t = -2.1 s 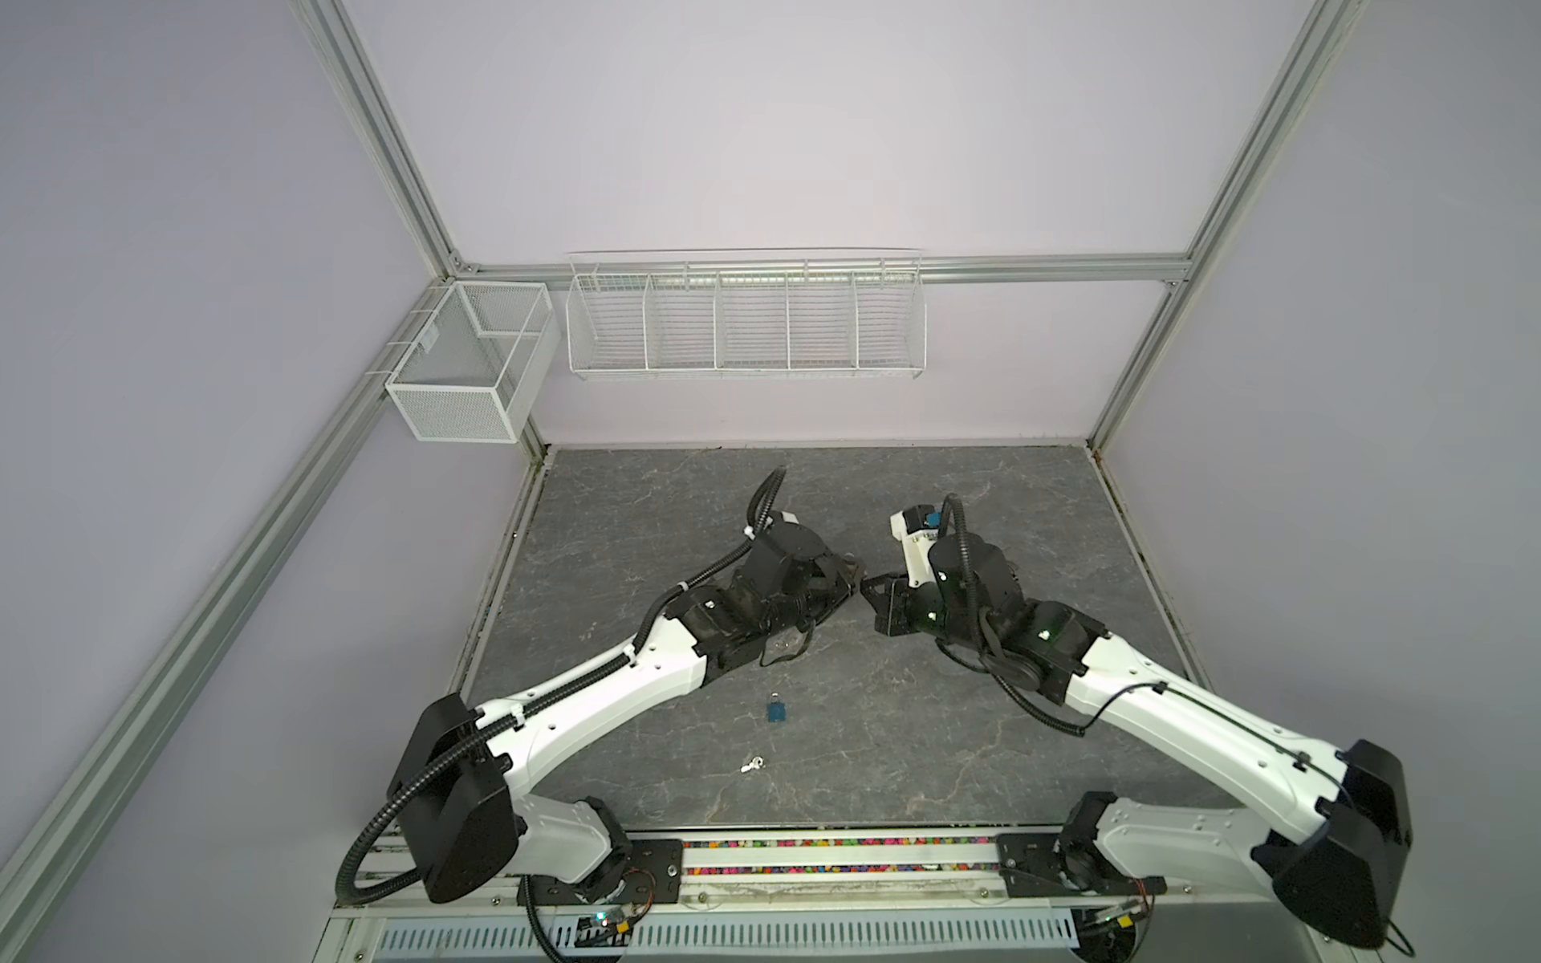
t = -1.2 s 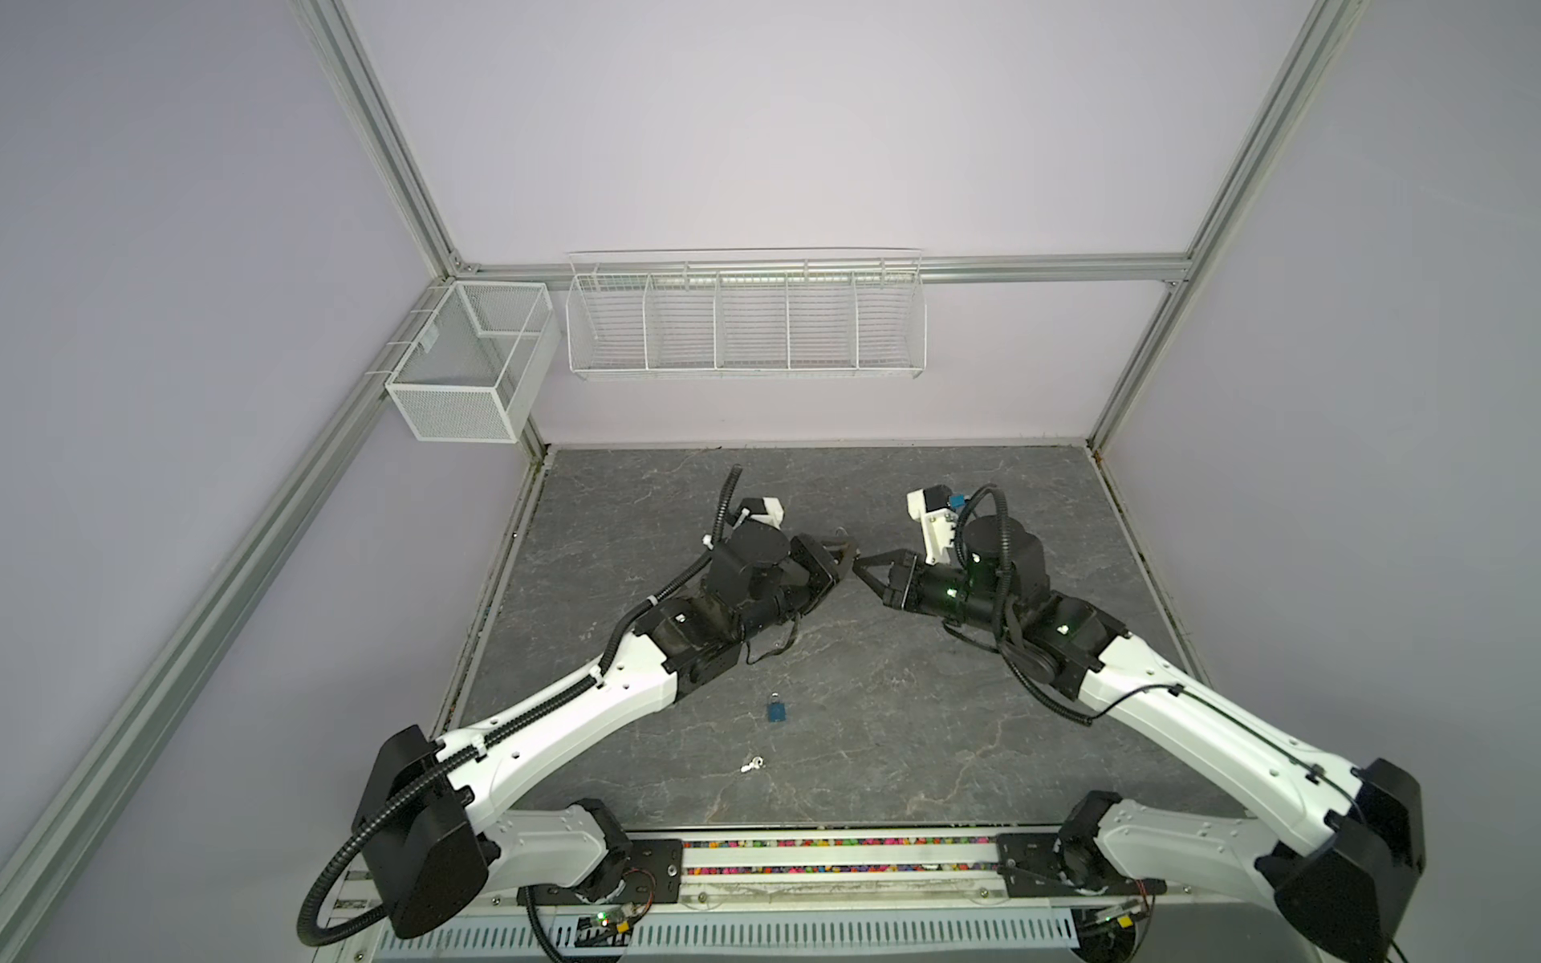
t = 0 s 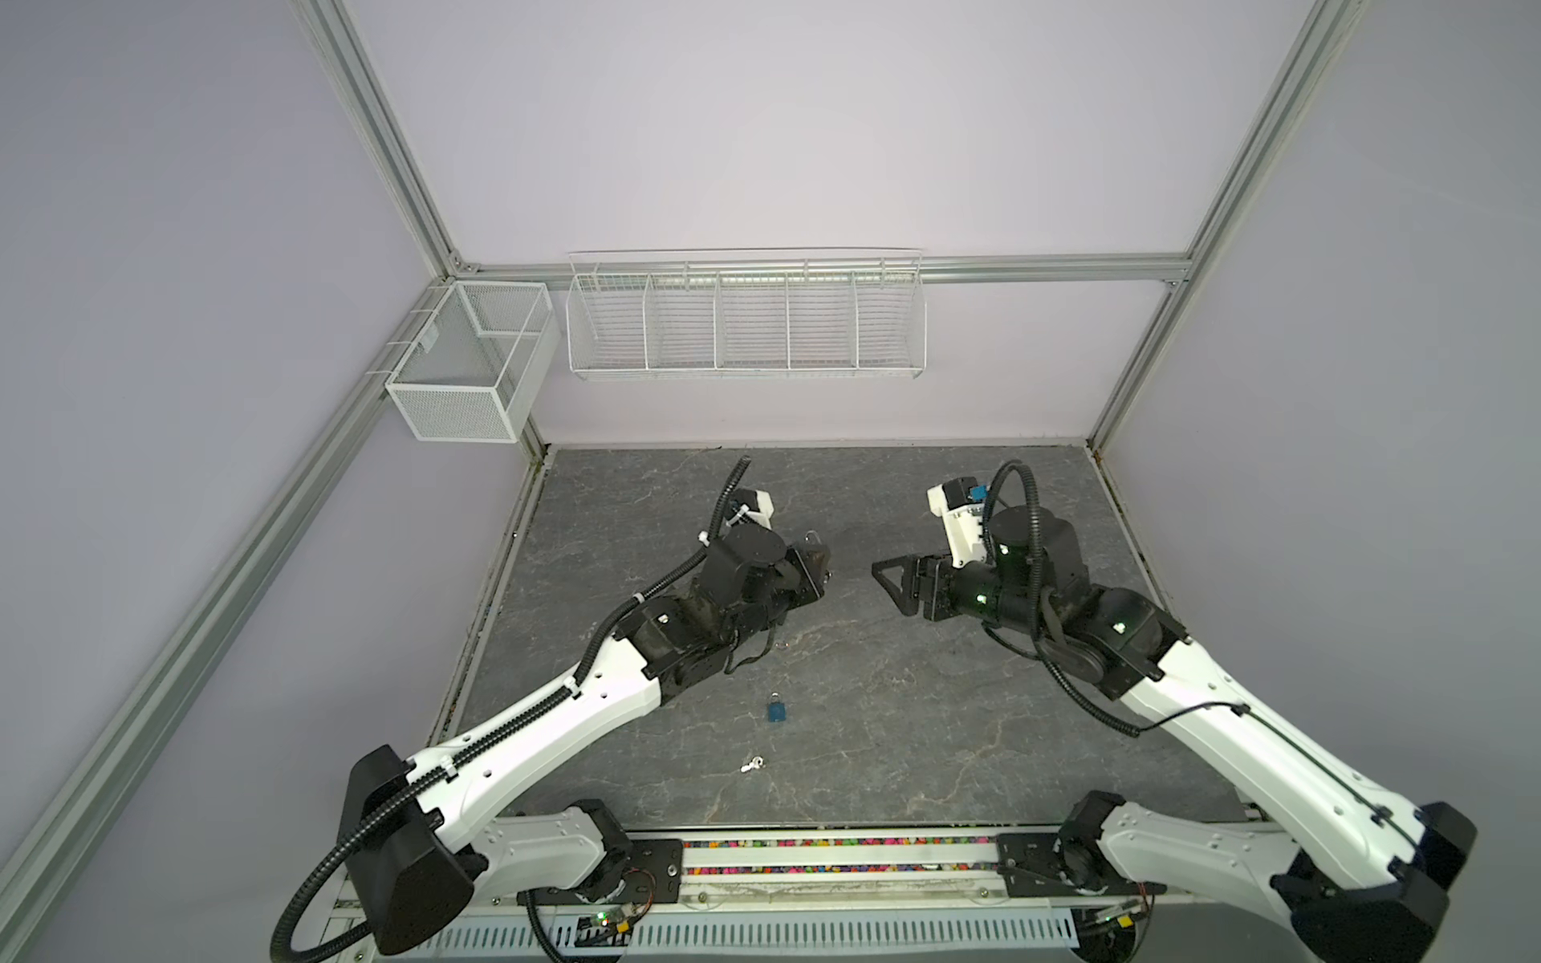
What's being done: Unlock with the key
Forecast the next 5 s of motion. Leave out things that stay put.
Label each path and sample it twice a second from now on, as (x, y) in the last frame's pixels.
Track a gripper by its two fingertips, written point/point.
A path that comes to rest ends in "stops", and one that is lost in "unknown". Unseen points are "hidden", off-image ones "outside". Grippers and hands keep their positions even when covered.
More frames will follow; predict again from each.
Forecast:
brass padlock: (819, 556) (848, 572) (882, 580) (886, 580) (888, 581) (891, 583) (891, 585) (892, 584) (893, 583) (893, 583) hidden
robot's left gripper: (812, 557)/(825, 552) (844, 578)/(859, 584) (876, 581)/(890, 590) stops
robot's right gripper: (873, 568)/(912, 562) (890, 568)/(942, 560) (877, 563)/(936, 555) (878, 560)/(942, 550) (890, 557)/(956, 542) (899, 562)/(963, 544) (912, 571)/(976, 554) stops

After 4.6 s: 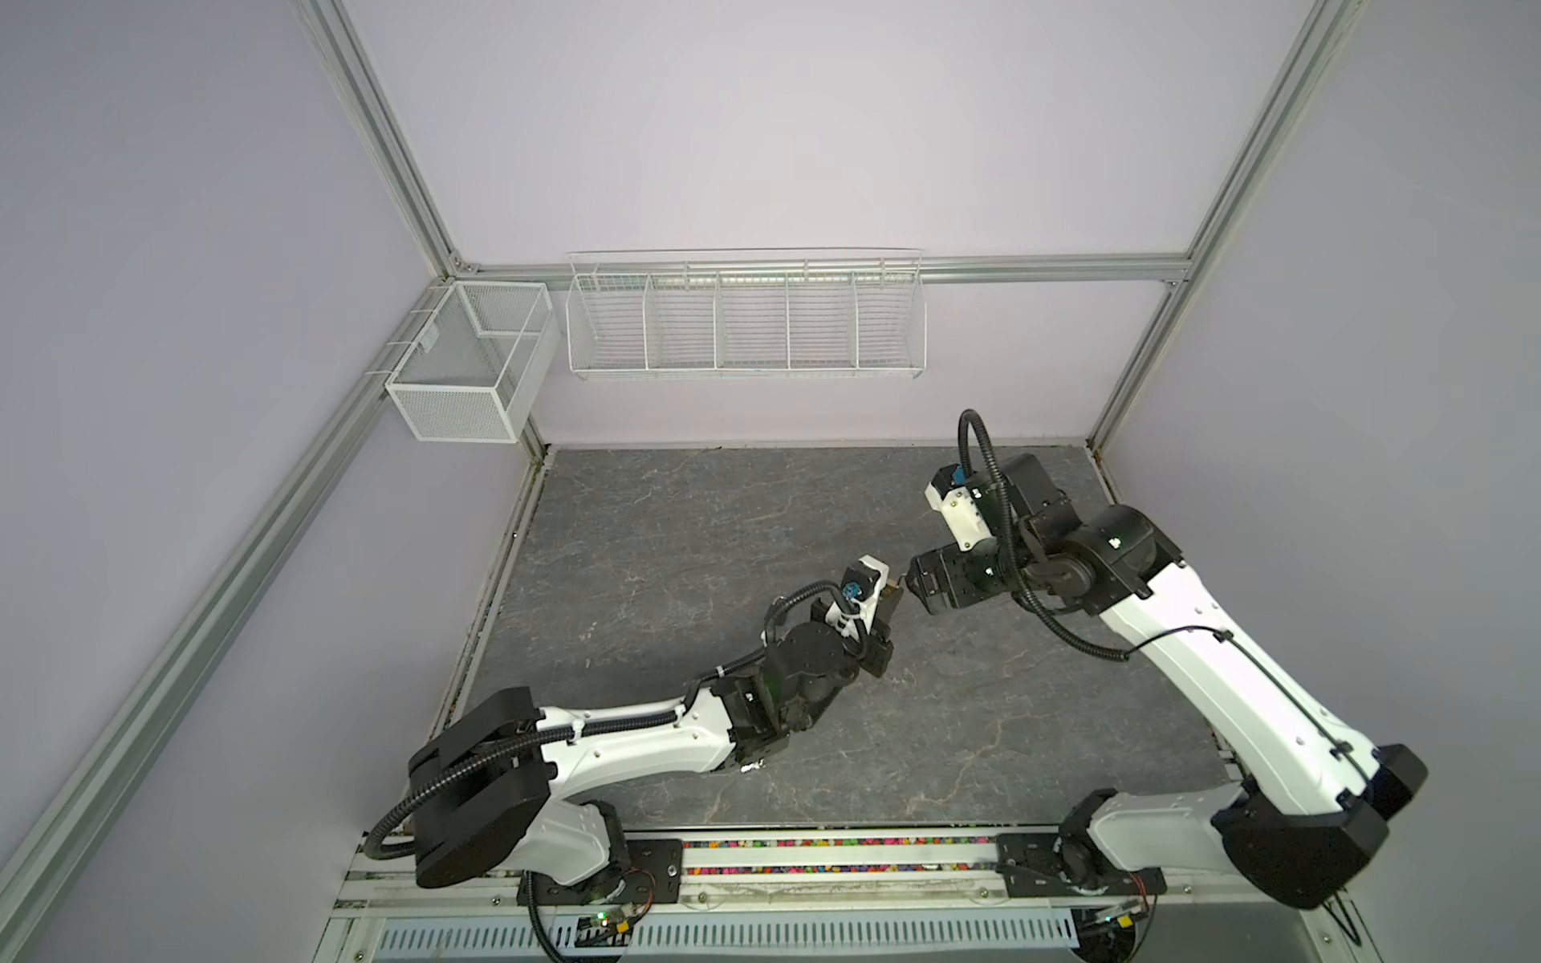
brass padlock: (893, 583) hidden hidden hidden hidden hidden (908, 643) hidden (908, 643) stops
robot's left gripper: (884, 582)/(899, 592) (901, 580)/(916, 588) (924, 610)/(939, 614) (905, 634)/(919, 634) (902, 644)/(916, 644) (883, 633)/(922, 630) (799, 599)/(840, 589) (700, 628)/(739, 614) (659, 653)/(697, 635) (635, 665)/(673, 642) (616, 670)/(654, 645)
robot's right gripper: (910, 581)/(968, 560) (930, 568)/(987, 553) (989, 585)/(1042, 602) (1006, 595)/(1053, 623) (1005, 591)/(1051, 619) (989, 586)/(1038, 610) (924, 618)/(979, 626) (816, 696)/(871, 685) (761, 741)/(796, 711) (767, 768)/(778, 739) (769, 774)/(774, 752)

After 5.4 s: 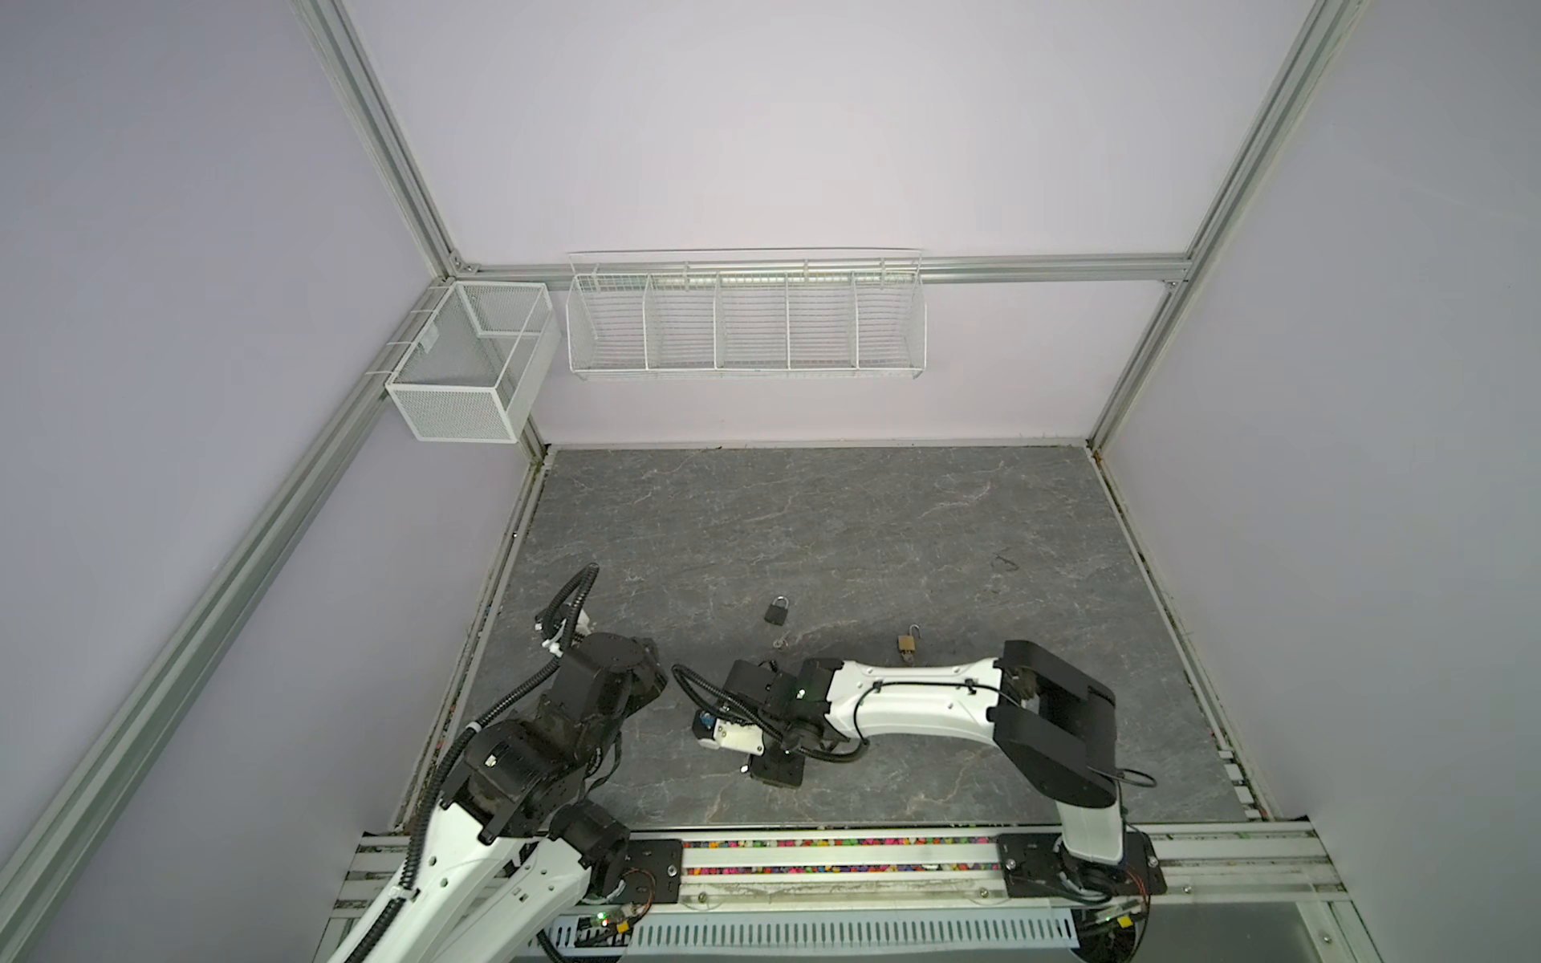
robot's left gripper: (615, 670)/(653, 644) (615, 670)/(652, 644) (614, 670)/(651, 644) (612, 669)/(649, 643) (619, 661)/(653, 634) (697, 615)/(727, 605) (807, 590)/(830, 611) (846, 587)/(866, 608) (866, 593)/(877, 607) stops
robot's right gripper: (762, 776)/(766, 754) (763, 772)/(765, 759) (762, 766)/(762, 763) (765, 765)/(766, 762) (788, 708)/(790, 706) (828, 627)/(831, 626) (863, 592)/(866, 592) (868, 594)/(870, 594) stops

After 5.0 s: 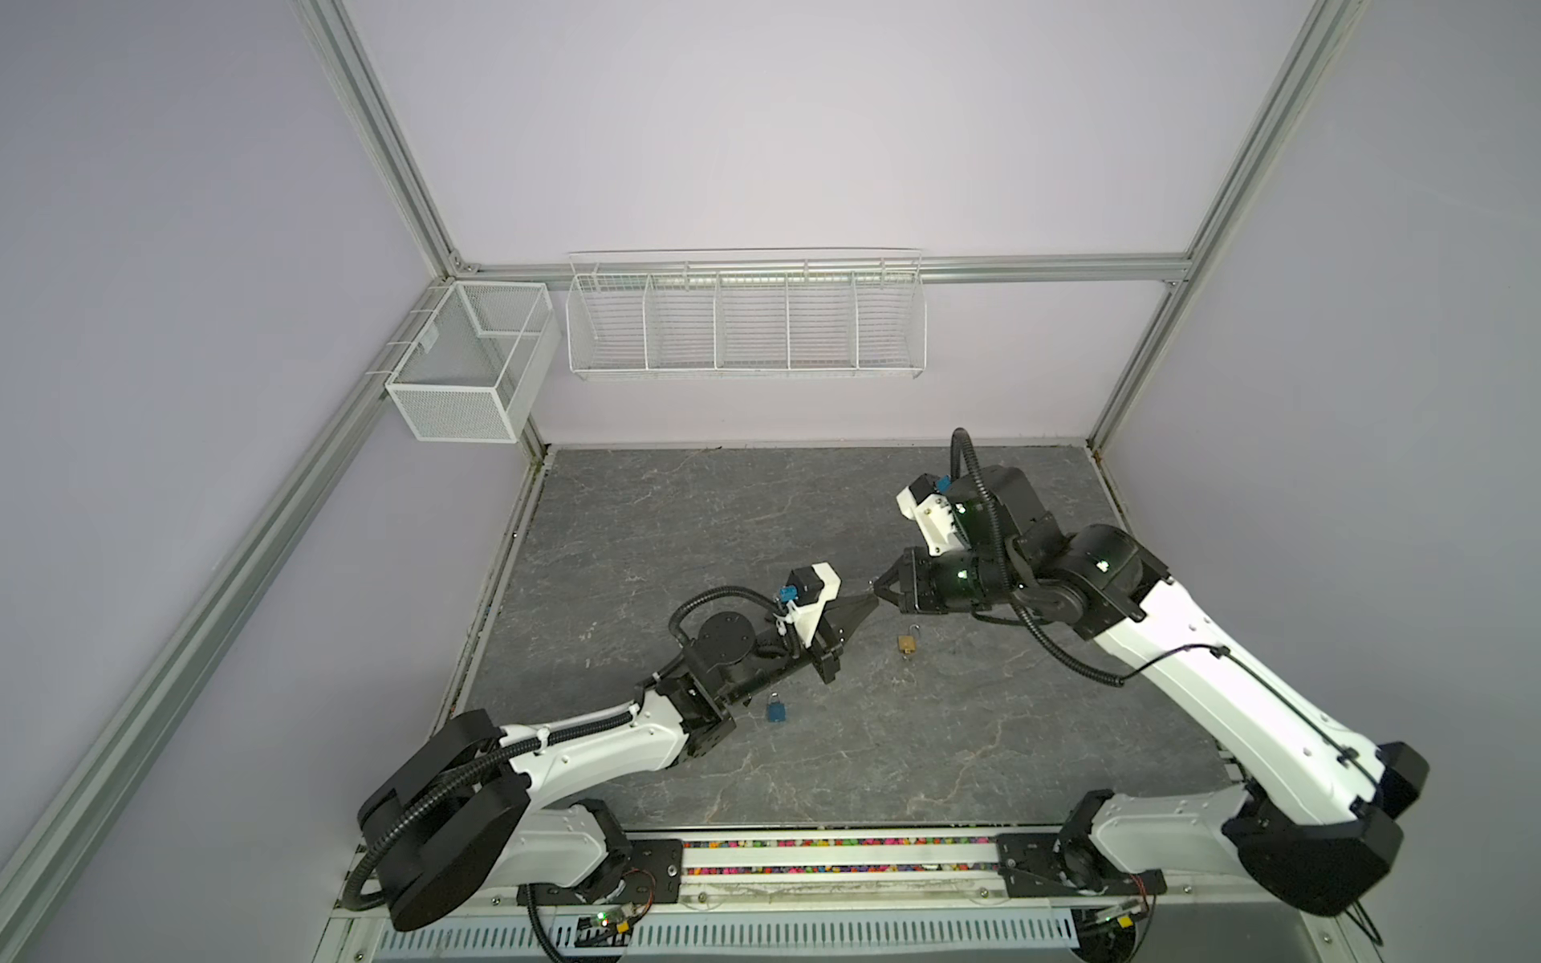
small silver key: hidden hidden (862, 621) (860, 626) hidden hidden (847, 569) (839, 528) (828, 515) stops
robot's left gripper: (874, 599)/(877, 603) (872, 608)/(875, 612) (862, 625)/(865, 630) (869, 627)/(871, 632) (872, 628)/(875, 633) (861, 606)/(877, 634) (782, 548)/(809, 558) (805, 526)/(817, 525) (824, 509)/(828, 508) stops
robot's right gripper: (876, 588)/(879, 588) (873, 581)/(893, 574) (868, 624)/(883, 597) (855, 630)/(863, 610) (863, 625)/(866, 617) (866, 618)/(868, 615) (848, 559)/(851, 558) (842, 521)/(844, 521) (827, 515)/(828, 516) stops

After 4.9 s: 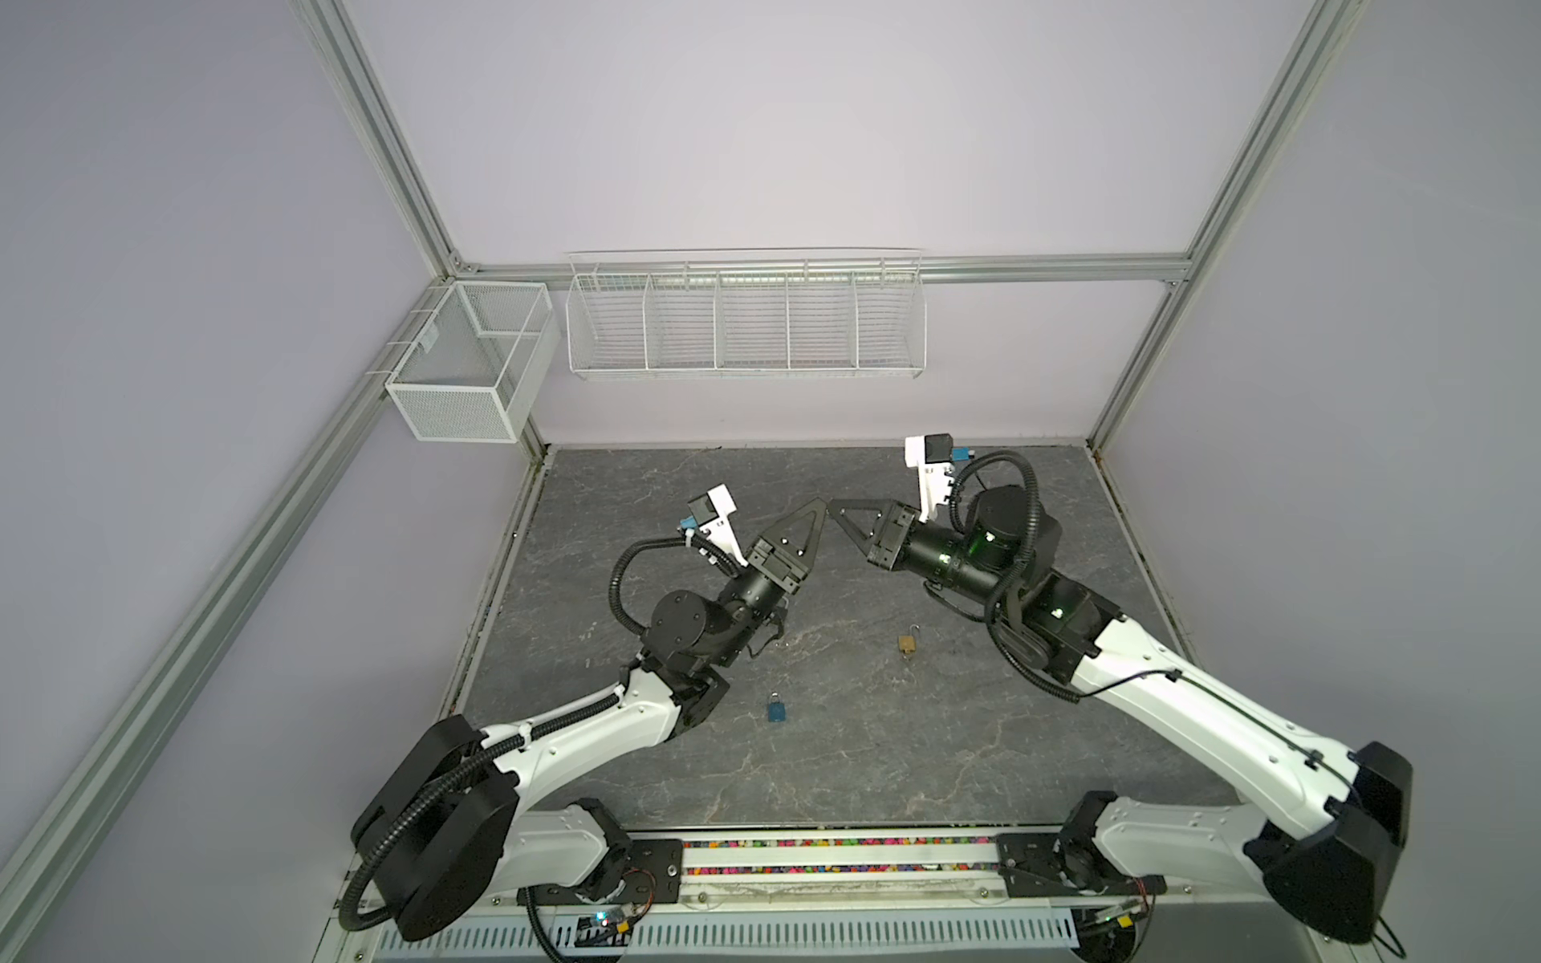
small silver key: (826, 503) (831, 502) (849, 507) (856, 533) (850, 539) (851, 538) (852, 537) (853, 537) (855, 537) (857, 537) (859, 584)
robot's left gripper: (821, 505)/(823, 504) (823, 503)/(824, 503) (840, 498)/(843, 498) (850, 531)/(853, 532) (852, 528)/(854, 529) (853, 521)/(856, 522) (853, 524)/(856, 525) (854, 524)/(857, 525) (853, 523)/(856, 525) (816, 512)/(839, 518) (767, 583)/(802, 578)
robot's right gripper: (829, 506)/(830, 507) (828, 507)/(834, 508) (866, 512)/(880, 503) (857, 541)/(861, 531) (855, 552)/(857, 546) (853, 552)/(854, 547) (855, 549)/(856, 544) (855, 549)/(855, 546) (856, 547)/(856, 547) (858, 549)/(859, 548) (864, 595)/(865, 595)

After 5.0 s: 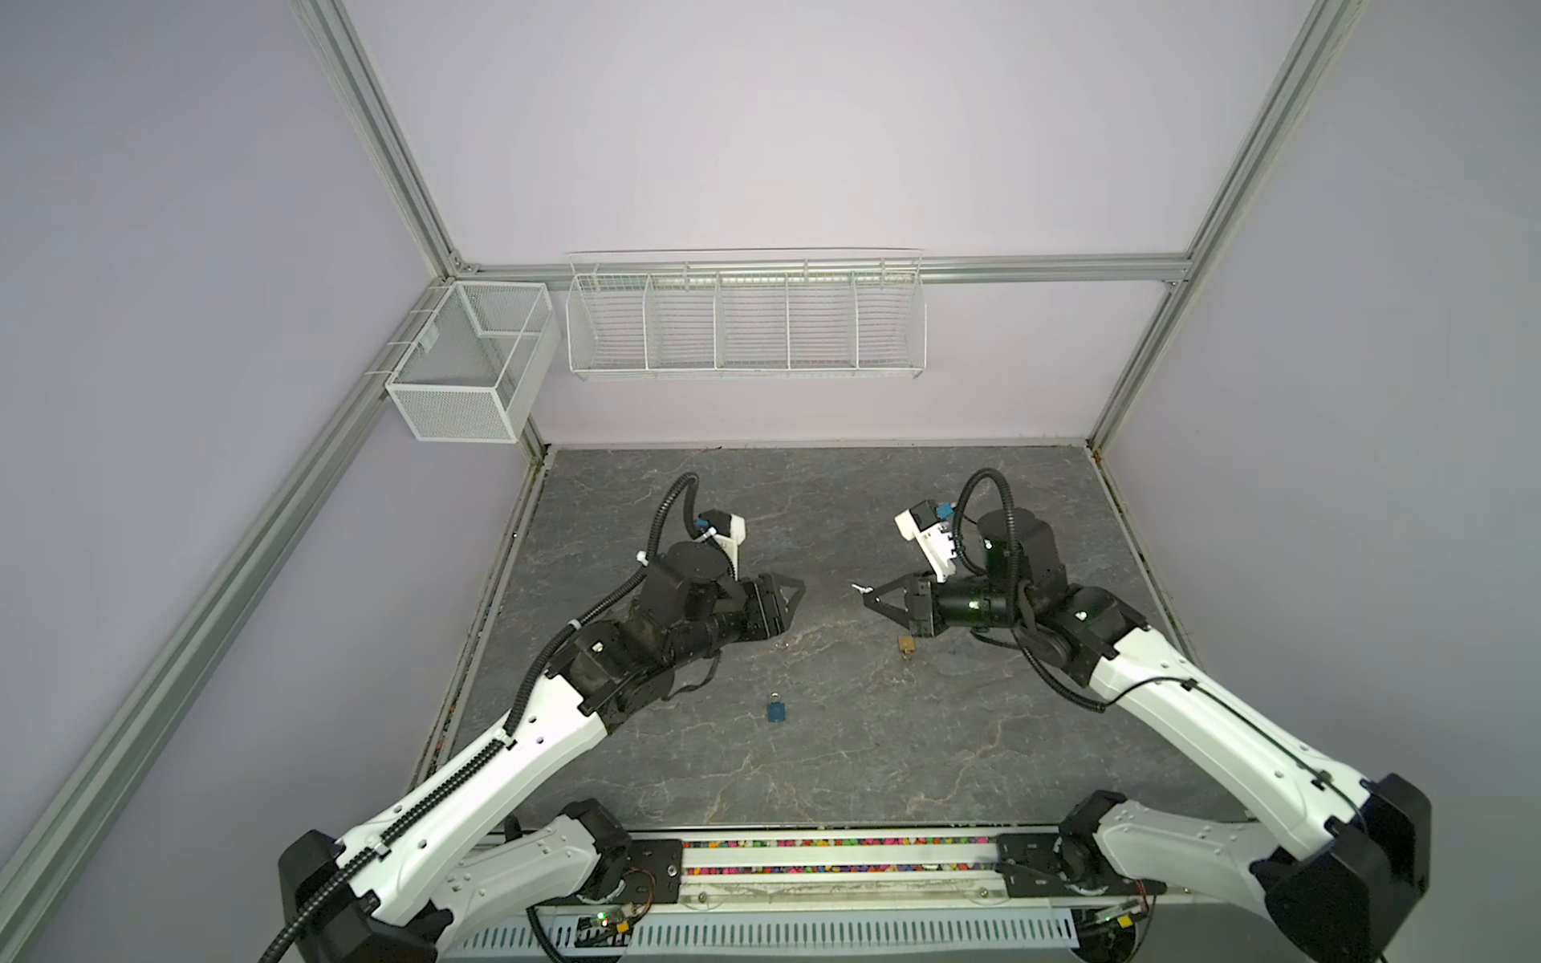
small silver key: (860, 587) hidden hidden hidden hidden hidden hidden hidden (826, 629) (796, 624) (794, 627)
robot's left gripper: (765, 592)/(801, 586) (754, 690)/(796, 683) (759, 716)/(801, 711) (767, 703)/(800, 699) (765, 714)/(794, 709) (770, 712)/(790, 709) (775, 696)/(790, 692) (788, 617)/(801, 607) (782, 617)/(791, 605) stops
robot's right gripper: (864, 600)/(866, 600) (886, 676)/(888, 676) (890, 671)/(891, 671) (891, 671)/(892, 671) (890, 672)/(891, 672) (890, 673)/(891, 673) (889, 674)/(891, 674) (874, 664)/(876, 664) (826, 639)/(828, 638) (796, 631)/(798, 630) (794, 633)/(796, 632)

